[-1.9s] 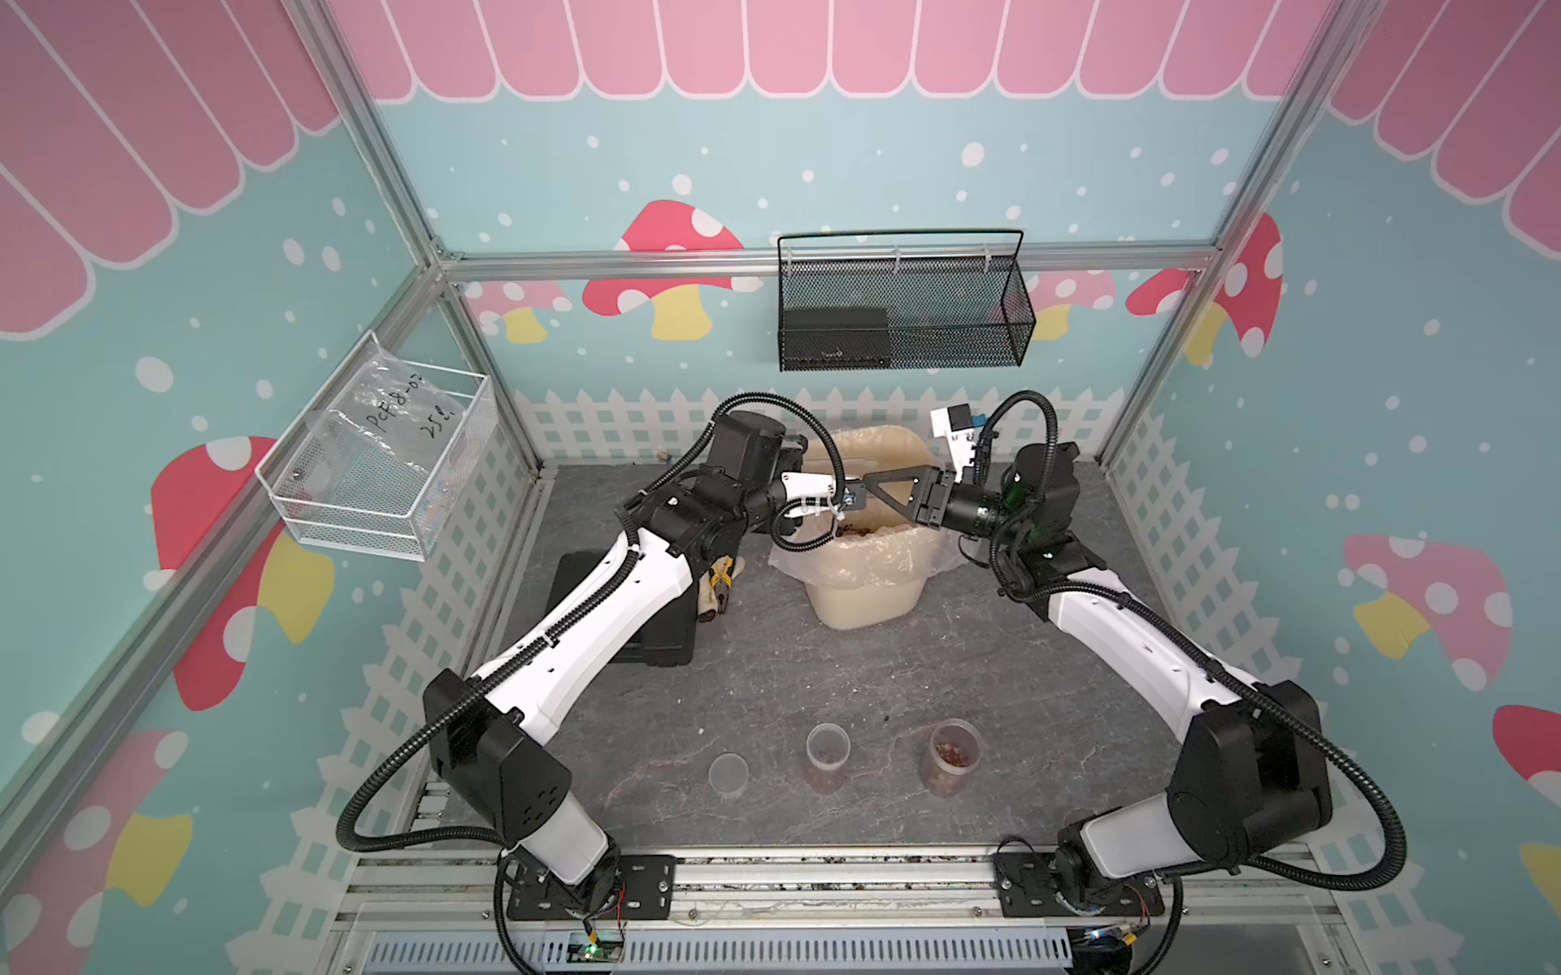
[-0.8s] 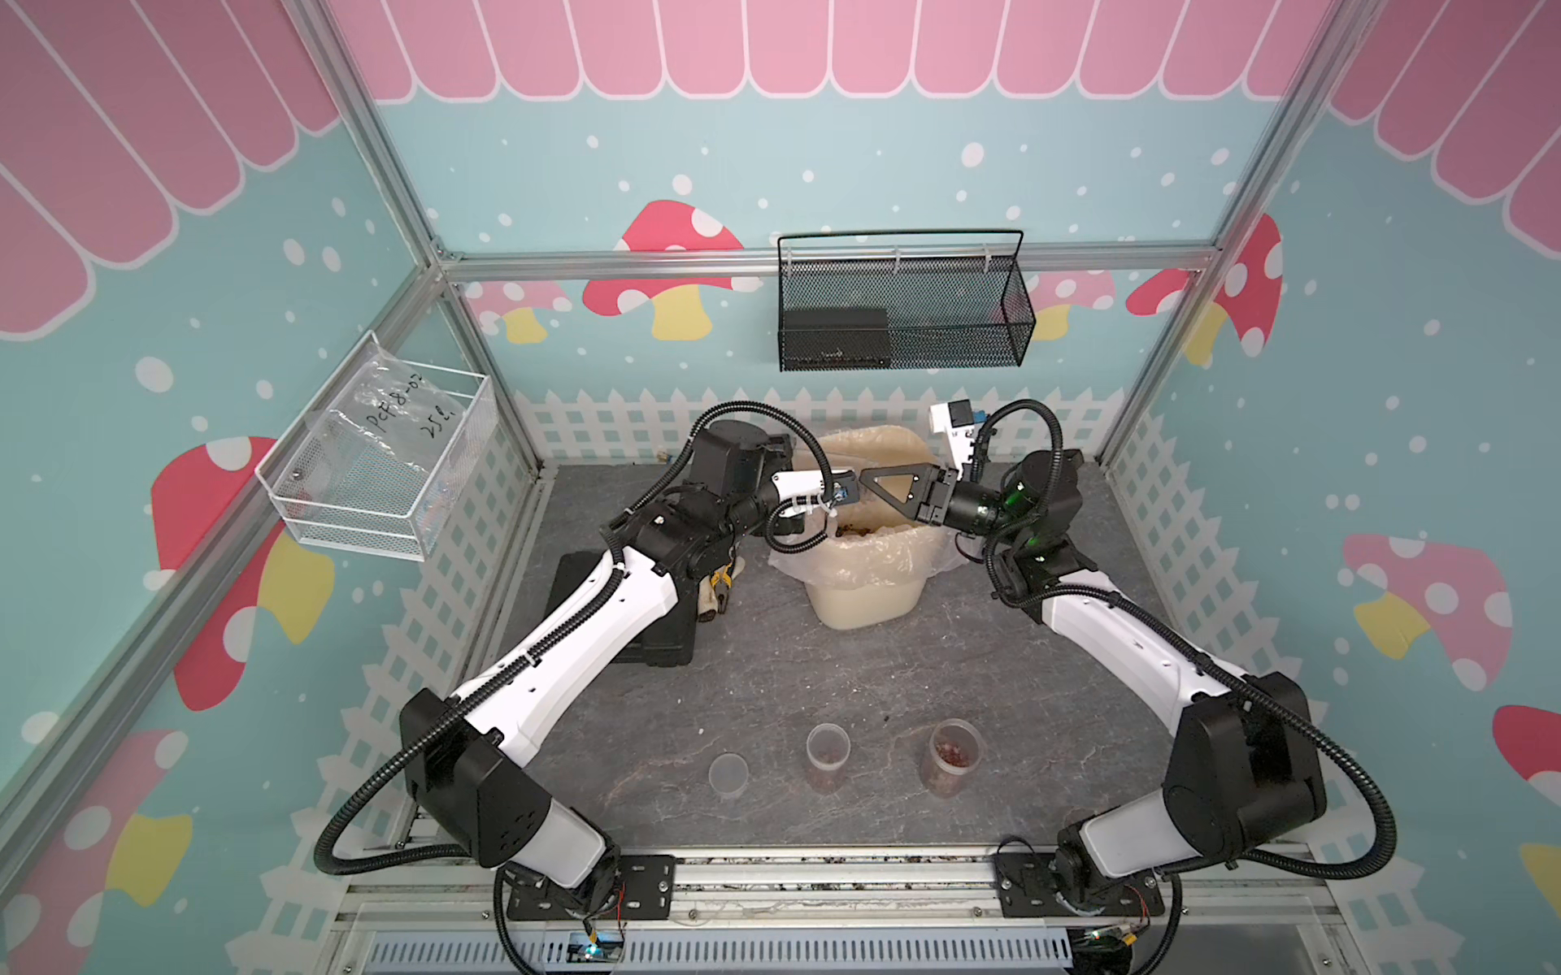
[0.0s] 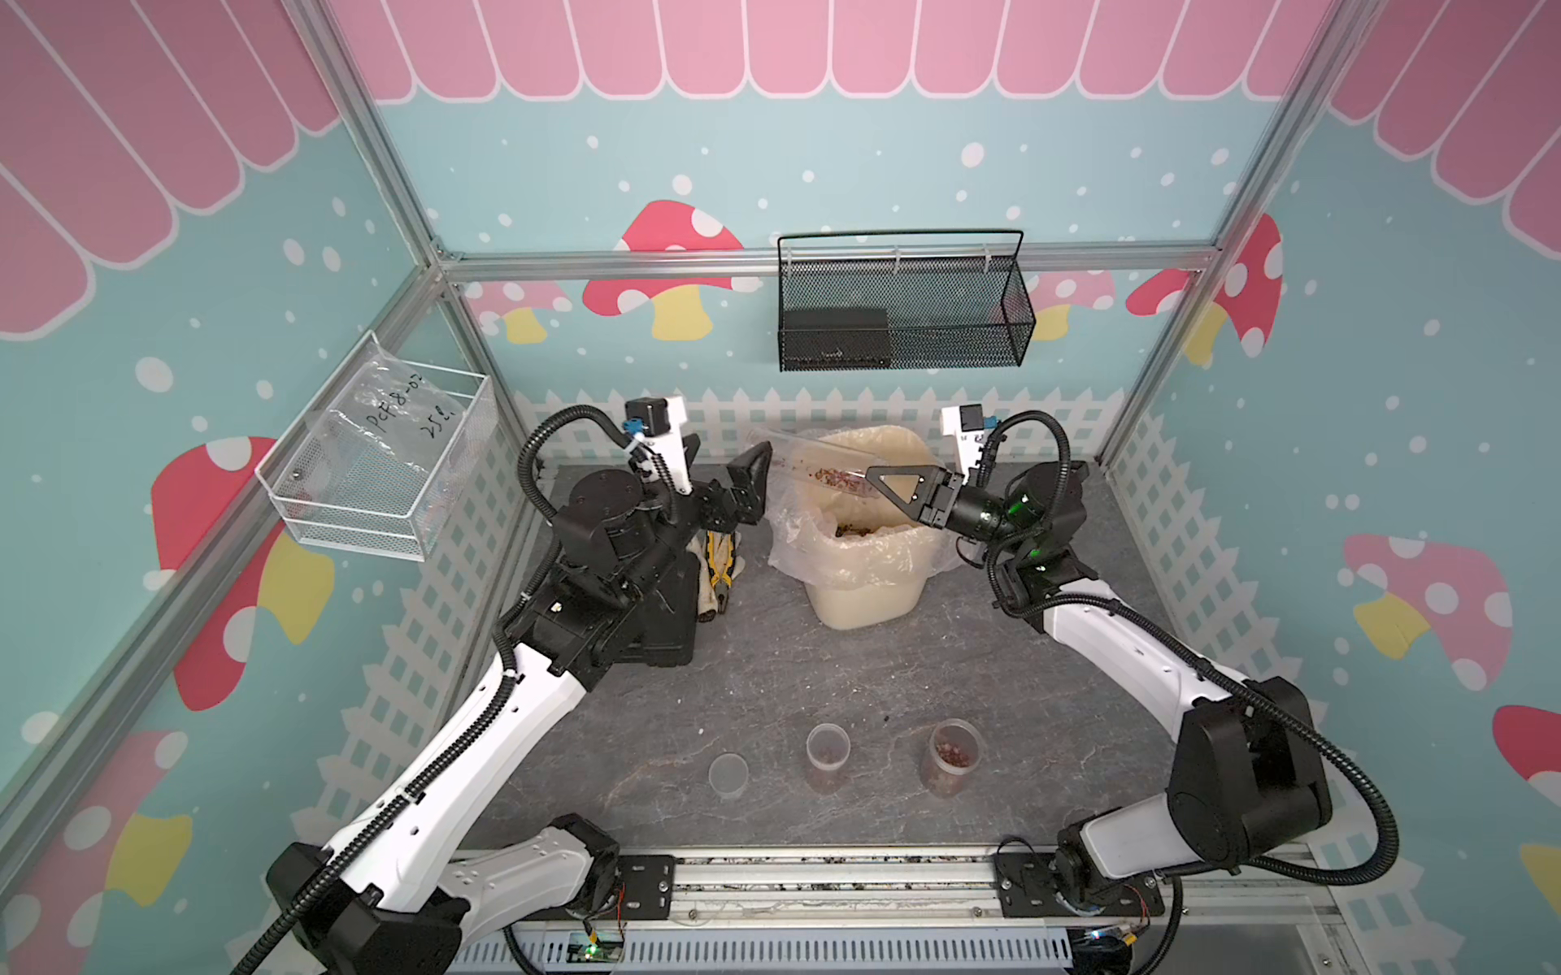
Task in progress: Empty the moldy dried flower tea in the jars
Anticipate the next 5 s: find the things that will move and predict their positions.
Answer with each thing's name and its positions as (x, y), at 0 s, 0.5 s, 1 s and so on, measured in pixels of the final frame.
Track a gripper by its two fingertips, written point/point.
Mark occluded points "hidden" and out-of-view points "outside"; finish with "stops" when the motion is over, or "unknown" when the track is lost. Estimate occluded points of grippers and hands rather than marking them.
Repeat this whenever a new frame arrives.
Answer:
clear open jar: (827, 466) (810, 456) (812, 456) (828, 465) (827, 467) (819, 462) (829, 470) (842, 480) (846, 483) stops
robot's left gripper: (699, 438)/(768, 446) (721, 458)/(743, 418) (757, 459)/(762, 408) (786, 447)/(784, 417) (780, 450)/(781, 421) (762, 422)/(772, 396) (798, 408)/(831, 397) (823, 411)/(864, 413) stops
robot's right gripper: (868, 472)/(868, 472) (870, 472)/(869, 472) (869, 470)/(868, 470) (868, 476)/(868, 476) (874, 477)/(873, 478) (900, 473)/(920, 469) (918, 495)/(955, 486) (926, 507)/(969, 496) stops

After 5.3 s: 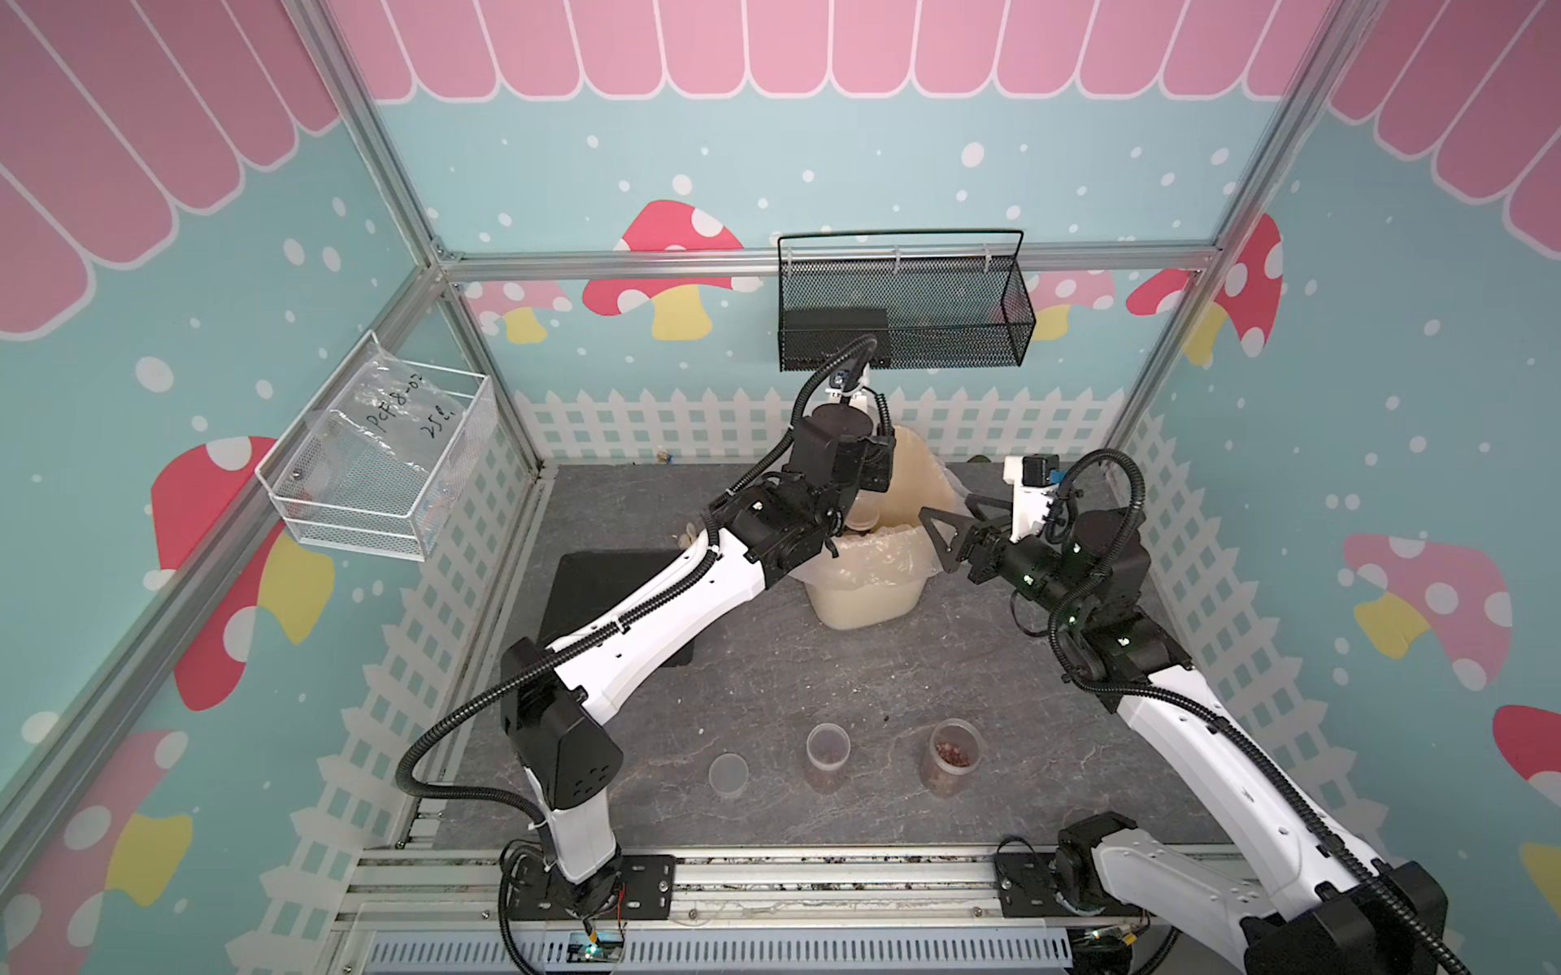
clear open jar: (859, 487) (839, 480) (832, 473) (837, 470) (837, 466) (837, 466) (835, 466) (807, 481) (790, 540) (782, 592) (771, 639)
robot's left gripper: (843, 418)/(885, 422) (823, 415)/(863, 416) (768, 411)/(794, 393) (781, 435)/(789, 409) (787, 431)/(791, 404) (793, 432)/(797, 406) (778, 452)/(795, 411) (687, 473)/(745, 461) (651, 532)/(721, 534) (606, 544)/(677, 533) (588, 557)/(651, 536)
robot's right gripper: (923, 511)/(965, 499) (918, 514)/(959, 502) (910, 508)/(941, 499) (896, 489)/(902, 487) (881, 492)/(883, 491) (868, 482)/(868, 481) (865, 484)/(865, 484) (840, 500)/(841, 499) (811, 556)/(814, 554) (784, 612)/(787, 609) (764, 664)/(766, 660)

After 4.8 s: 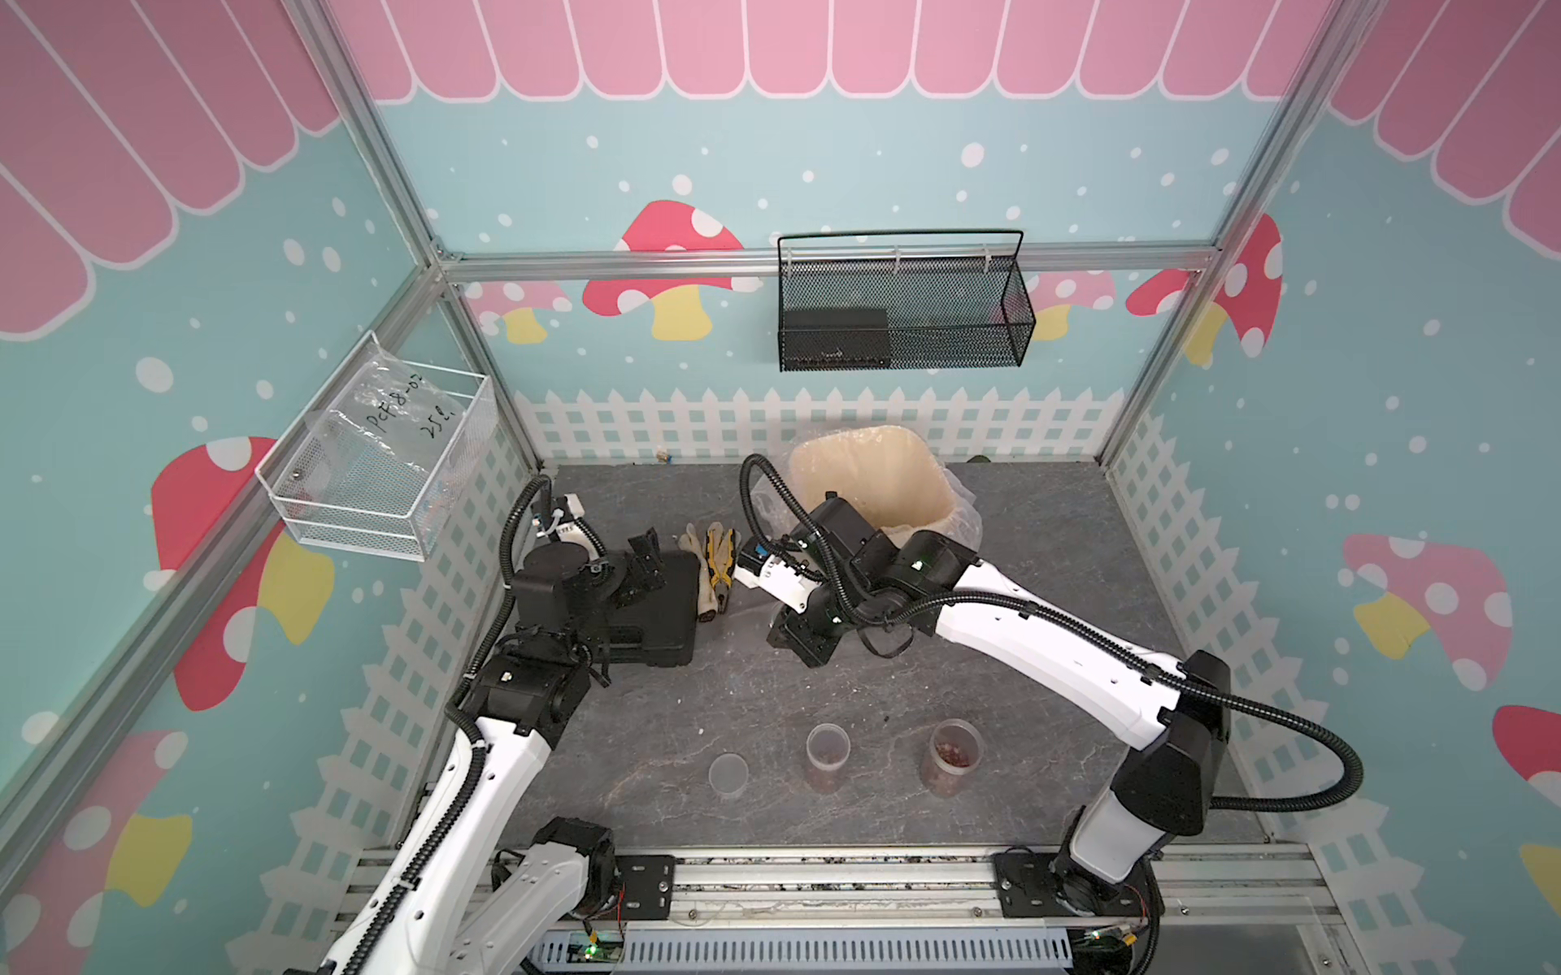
clear open jar: (778, 622) (762, 658) (756, 668) (744, 671) (735, 673) stops
robot's left gripper: (587, 552)/(652, 531) (590, 558)/(653, 537) (590, 558)/(653, 537) (590, 562)/(653, 541) (591, 562)/(653, 541) (590, 562)/(653, 541) (586, 564)/(649, 543) (625, 549)/(683, 545) (695, 562)/(746, 578) stops
robot's right gripper: (772, 640)/(774, 637) (758, 685)/(760, 681) (756, 703)/(760, 695) (739, 692)/(744, 683) (730, 692)/(735, 682) (717, 682)/(722, 668) (704, 658)/(714, 635) (755, 658)/(777, 601) (829, 764)/(839, 695) (823, 779)/(820, 718) (820, 777)/(815, 724)

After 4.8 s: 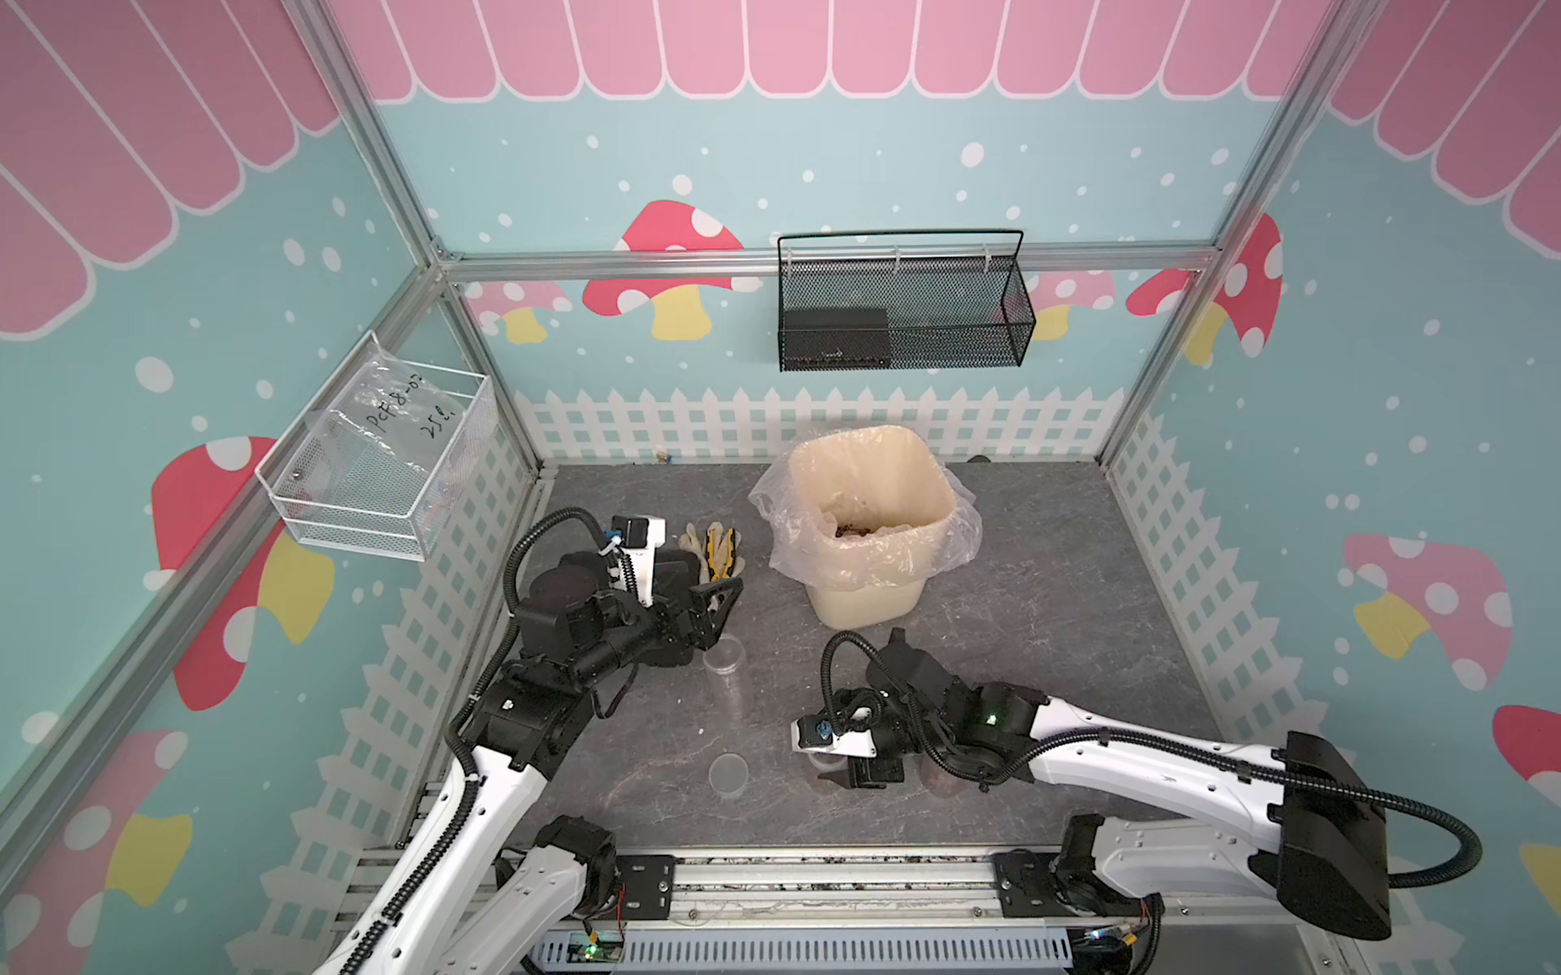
clear lidded jar of flower tea: (827, 756) (827, 756) (823, 756) (818, 746) (813, 723) (810, 672) (827, 627) (839, 619) (833, 629) (830, 630) (820, 622)
robot's left gripper: (687, 566)/(740, 583) (686, 567)/(740, 583) (687, 568)/(740, 584) (687, 569)/(740, 584) (687, 569)/(740, 585) (689, 561)/(741, 583) (775, 583)/(822, 638) (805, 602)/(848, 668) (809, 606)/(846, 666) (820, 622)/(843, 660) (802, 605)/(828, 640)
robot's right gripper: (820, 776)/(816, 722) (820, 775)/(815, 727) (816, 772)/(812, 726) (816, 773)/(813, 719) (814, 768)/(811, 725) (796, 683)/(807, 641) (837, 623)/(856, 589) (840, 626)/(854, 590) (837, 637)/(848, 600) (834, 634)/(845, 598) (835, 635)/(858, 573)

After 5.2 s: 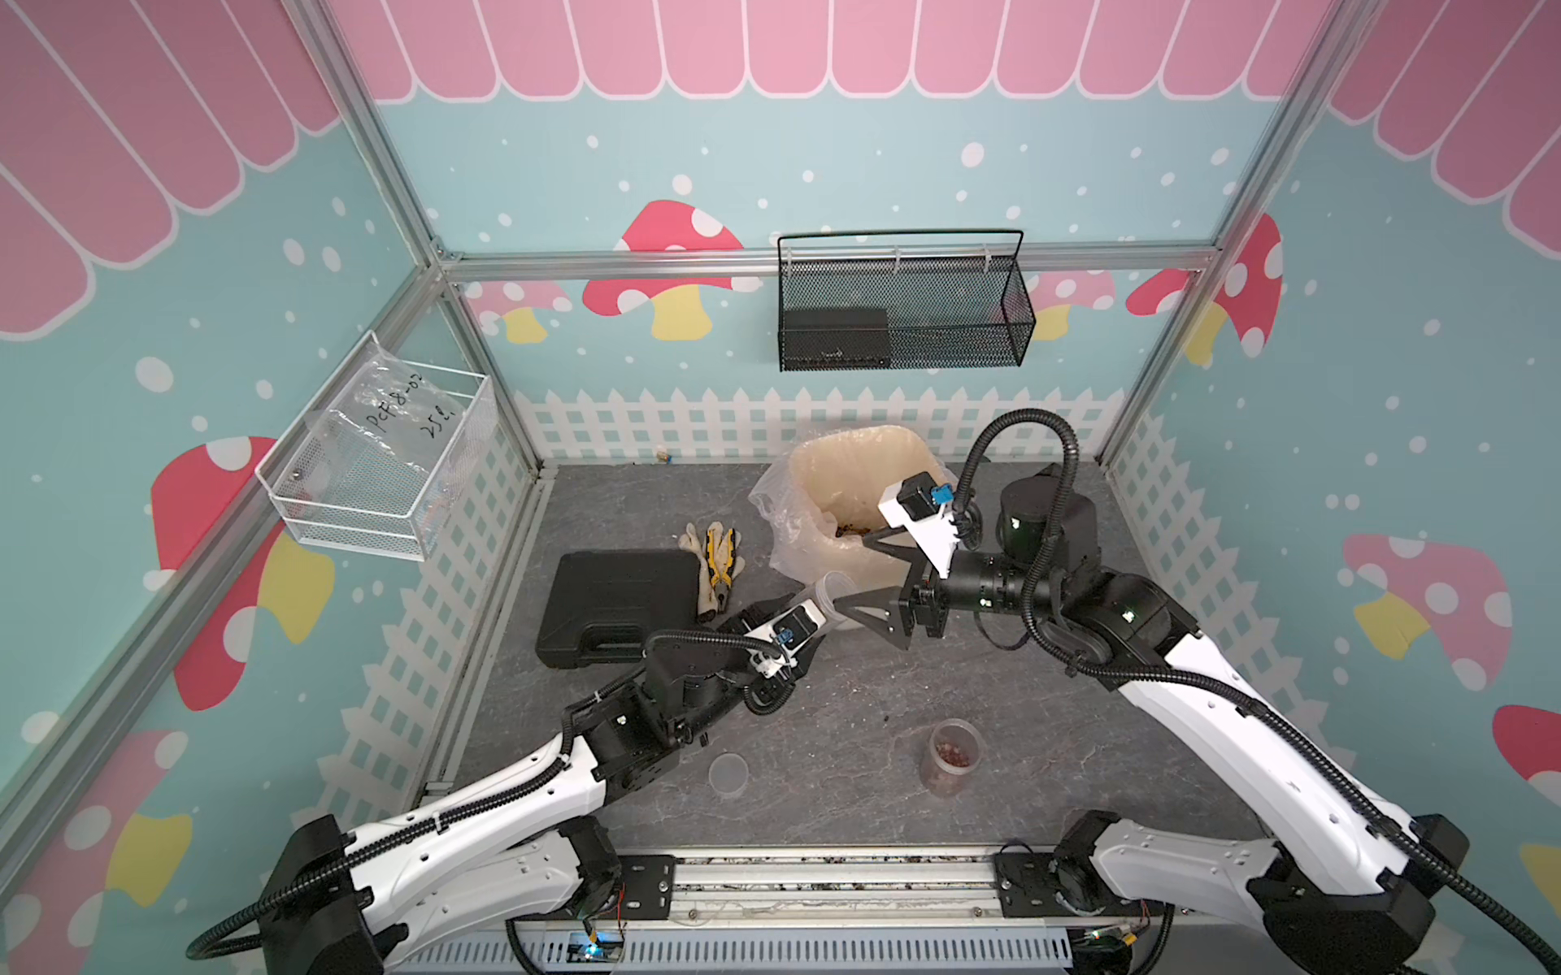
robot's left gripper: (796, 598)/(821, 633) (794, 595)/(818, 630) (793, 598)/(817, 632) (815, 641)/(832, 681) (817, 631)/(835, 670) (805, 603)/(827, 639) (801, 601)/(824, 637) (818, 632)/(834, 672) (821, 640)/(836, 680) (803, 605)/(824, 642) (798, 601)/(820, 637)
robot's right gripper: (837, 602)/(863, 543) (830, 606)/(851, 565) (831, 611)/(841, 587) (846, 649)/(846, 613) (841, 639)/(845, 579) (838, 595)/(863, 552) (834, 609)/(847, 583) (848, 642)/(849, 611) (845, 647)/(847, 585) (842, 591)/(869, 553) (828, 607)/(850, 578)

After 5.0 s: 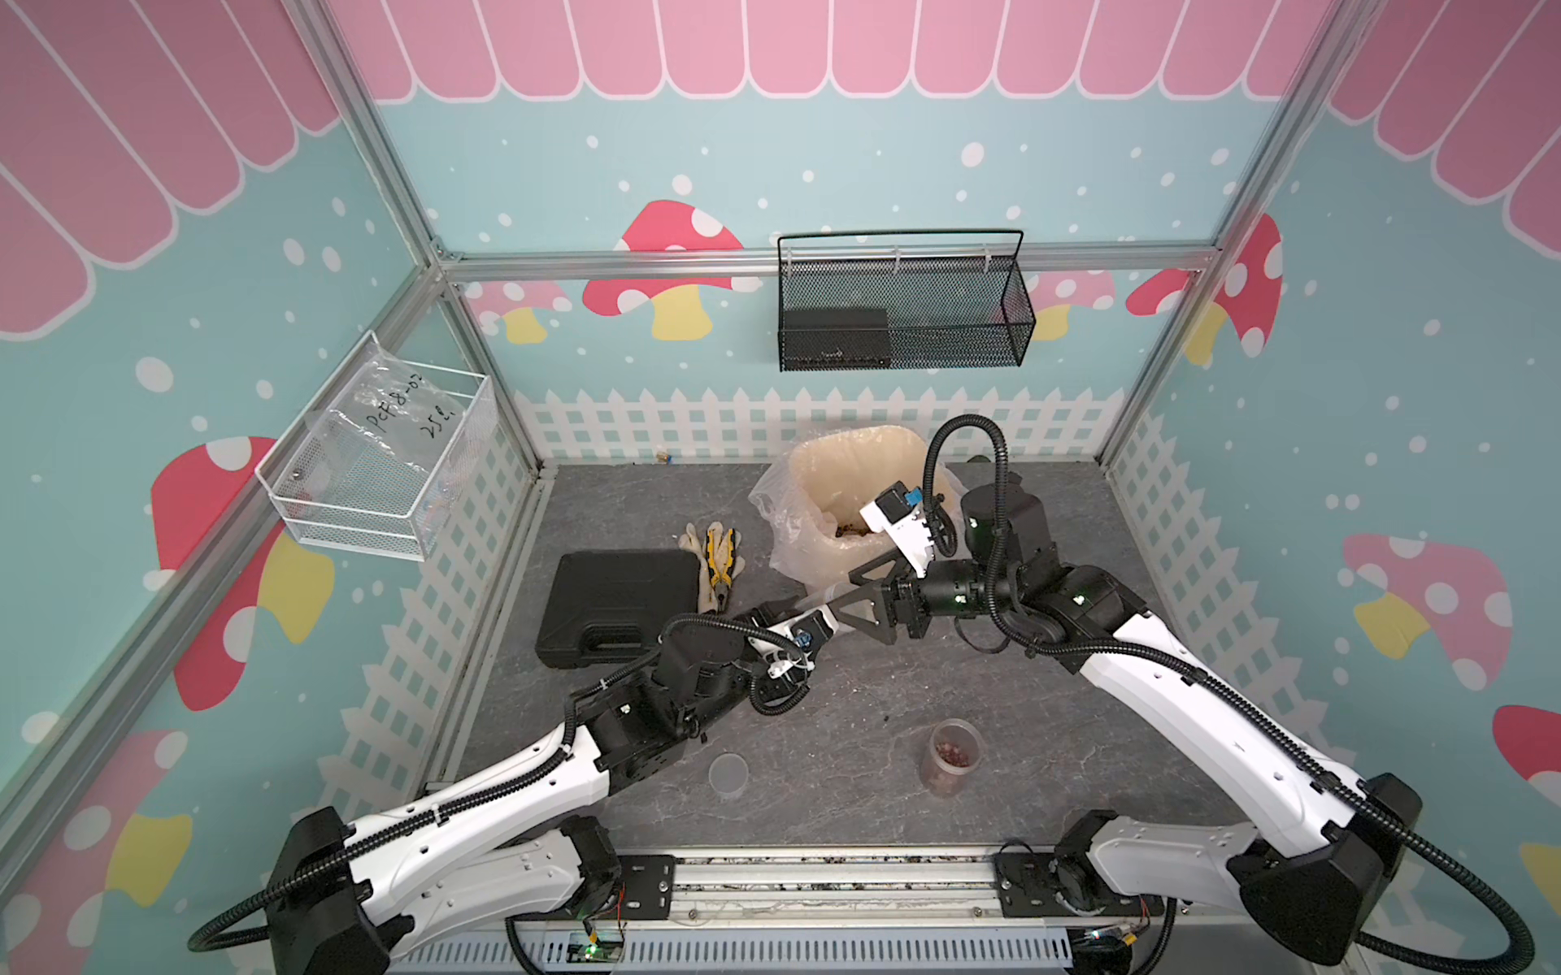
clear lidded jar of flower tea: (820, 622) (822, 634) (832, 652) (825, 631) (820, 625) (820, 627) (821, 628) (821, 630) (823, 631) (837, 646) (846, 658)
robot's left gripper: (798, 601)/(820, 637) (801, 618)/(820, 656) (818, 653)/(830, 694) (805, 615)/(824, 653) (800, 608)/(820, 644) (799, 613)/(818, 650) (828, 651)/(839, 693) (811, 624)/(828, 662) (803, 607)/(822, 643) stops
robot's right gripper: (827, 608)/(849, 580) (833, 634)/(842, 606) (848, 675)/(844, 627) (855, 616)/(878, 558) (831, 616)/(856, 586) (831, 628)/(844, 599) (855, 668)/(850, 623) (855, 644)/(866, 566) (839, 599)/(874, 560) (834, 610)/(865, 579) (830, 624)/(846, 602)

